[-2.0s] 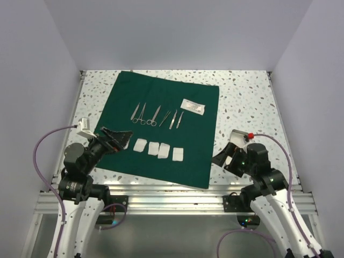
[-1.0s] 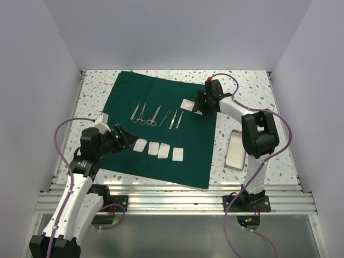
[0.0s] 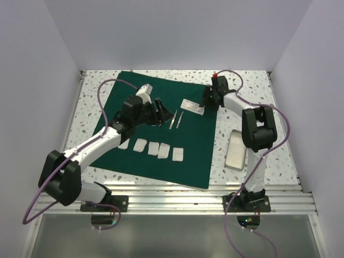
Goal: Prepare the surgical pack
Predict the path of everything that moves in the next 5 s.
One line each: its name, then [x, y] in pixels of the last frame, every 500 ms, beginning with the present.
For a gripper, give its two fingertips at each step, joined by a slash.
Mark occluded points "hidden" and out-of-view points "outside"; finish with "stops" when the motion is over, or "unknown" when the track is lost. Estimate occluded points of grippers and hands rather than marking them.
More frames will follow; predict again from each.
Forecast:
white printed packet: [192, 106] [192, 106] [191, 106] [195, 114] [202, 127] [227, 131] [232, 139] [236, 148] [234, 152] stops
robot's left gripper: [163, 116]/[173, 115] [163, 114]/[173, 112] [163, 118]/[173, 115] [166, 119]/[177, 115] [174, 123]/[183, 117] [163, 126]/[175, 124] [154, 131]/[167, 132] [154, 132]/[166, 134] [153, 133]/[166, 135] [157, 157]/[168, 157] [137, 140]/[147, 138]
robot's right gripper: [200, 106]/[207, 108] [200, 107]/[206, 109] [202, 109]/[202, 109] [203, 112]/[203, 112] [207, 124]/[207, 124] [240, 127]/[240, 127] [243, 138]/[243, 138] [242, 153]/[242, 153] [237, 157]/[237, 157] [213, 146]/[222, 150] [203, 145]/[211, 148]

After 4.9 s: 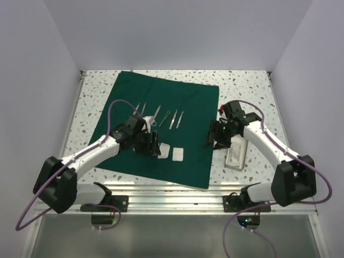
white gauze pad: hidden [112, 142] [112, 142] [112, 142] [112, 142] [112, 142] [119, 137] [122, 138] [124, 140] stops
robot's left gripper: [149, 153]/[160, 153] [114, 137]/[123, 134] [105, 137]/[113, 135] [105, 134]/[116, 134] [109, 135]/[115, 136] [112, 137]/[112, 137] [117, 134]/[117, 134] [127, 135]/[127, 135] [123, 135]/[123, 135] [122, 137]/[122, 137] [122, 138]/[122, 138]
robot's right gripper: [205, 145]/[213, 148] [200, 144]/[208, 146] [198, 145]/[206, 147] [196, 145]/[204, 147] stops

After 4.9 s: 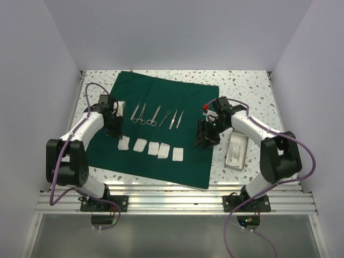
white gauze pad: [123, 142] [123, 142] [124, 142] [124, 142] [124, 142] [124, 142] [124, 142] [124, 141] [127, 140] [138, 144] [140, 146]
white gauze pad: [124, 142] [124, 142] [124, 142] [124, 142] [124, 142] [124, 142] [124, 142] [124, 141] [127, 140] [138, 144] [140, 146]
robot's left gripper: [122, 138]/[122, 138] [123, 138]/[123, 138] [124, 137]/[124, 137] [122, 137]/[123, 138] [118, 136]/[124, 137] [121, 139]/[127, 139] [123, 139]/[125, 139] [125, 138]/[125, 138] [127, 135]/[127, 135] [140, 139]/[140, 139] [141, 141]/[141, 141]

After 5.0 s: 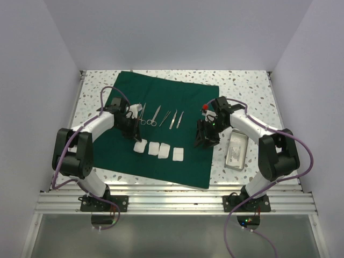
robot's left gripper: [141, 141]/[141, 141] [142, 141]/[142, 141] [142, 140]/[142, 140] [141, 139]/[143, 139] [136, 138]/[141, 138] [135, 142]/[142, 142] [137, 142]/[142, 143] [138, 143]/[142, 144] [137, 143]/[144, 144] [135, 136]/[144, 137] [142, 149]/[151, 150]

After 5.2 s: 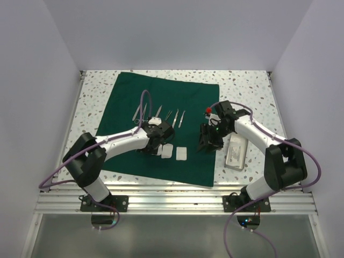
white gauze pad: [142, 145] [142, 145] [142, 145] [142, 145] [142, 145] [142, 145] [144, 143] [160, 127] [168, 125] [171, 124] [174, 124]
white gauze pad: [142, 145] [142, 145] [142, 145] [142, 145] [142, 145] [142, 145] [144, 143] [160, 127] [168, 125] [171, 124] [174, 124]
white gauze pad: [143, 145] [143, 145] [143, 145] [143, 145] [142, 145] [142, 145] [144, 143] [160, 127] [168, 125] [171, 124] [174, 124]
robot's left gripper: [140, 150]/[149, 151] [142, 147]/[148, 149] [142, 148]/[148, 150] [142, 148]/[148, 150] [142, 148]/[146, 149] [143, 148]/[144, 148] [144, 146]/[144, 146] [158, 128]/[158, 128] [168, 128]/[168, 128] [168, 128]/[168, 128] [170, 131]/[170, 131]
robot's right gripper: [197, 150]/[205, 152] [197, 151]/[205, 153] [198, 153]/[206, 154] [198, 153]/[206, 154] [198, 153]/[206, 154] [198, 153]/[206, 154] [198, 153]/[206, 154] [188, 142]/[197, 144] [182, 123]/[191, 130] [177, 119]/[189, 130] [175, 123]/[186, 134]

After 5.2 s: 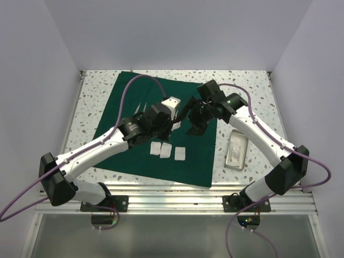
white gauze pad: [175, 124] [177, 125] [179, 126] [190, 140] [223, 140] [236, 138] [238, 137] [239, 138] [241, 139] stops
white gauze pad: [175, 124] [177, 125] [179, 126] [190, 140] [223, 140] [236, 138] [238, 137] [239, 138] [241, 139] stops
white gauze pad: [175, 124] [177, 125] [179, 126] [190, 140] [223, 140] [236, 138] [238, 137] [239, 138] [241, 139] stops
robot's left gripper: [171, 132]/[171, 132] [173, 132]/[173, 132] [176, 133]/[176, 133] [153, 127]/[164, 131] [147, 138]/[158, 141] [143, 140]/[154, 144] [143, 141]/[153, 145] [143, 141]/[153, 145] [143, 141]/[154, 145] [143, 142]/[154, 146] [144, 148]/[155, 149]
robot's right gripper: [174, 122]/[185, 132] [171, 126]/[181, 134] [174, 131]/[175, 132] [189, 142]/[189, 142] [225, 141]/[225, 141] [239, 137]/[239, 137] [237, 137]/[237, 137] [238, 133]/[238, 136] [238, 137]/[240, 146] [238, 124]/[243, 133] [199, 125]/[207, 130]

